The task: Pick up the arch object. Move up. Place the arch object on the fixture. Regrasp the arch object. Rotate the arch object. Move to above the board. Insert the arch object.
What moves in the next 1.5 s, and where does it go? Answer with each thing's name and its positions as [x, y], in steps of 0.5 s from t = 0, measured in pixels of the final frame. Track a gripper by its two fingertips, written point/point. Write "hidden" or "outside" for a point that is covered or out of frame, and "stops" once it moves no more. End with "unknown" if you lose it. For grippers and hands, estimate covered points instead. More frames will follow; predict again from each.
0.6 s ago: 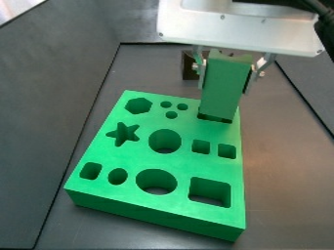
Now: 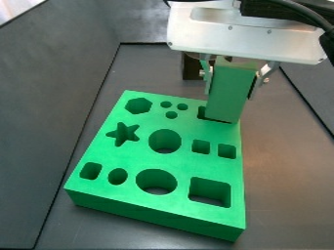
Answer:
green arch block: [230, 89] [217, 88] [220, 99] [221, 113]
gripper: [241, 97]/[218, 94] [228, 96]/[206, 94] [231, 106]/[209, 104] [230, 121]/[210, 119]

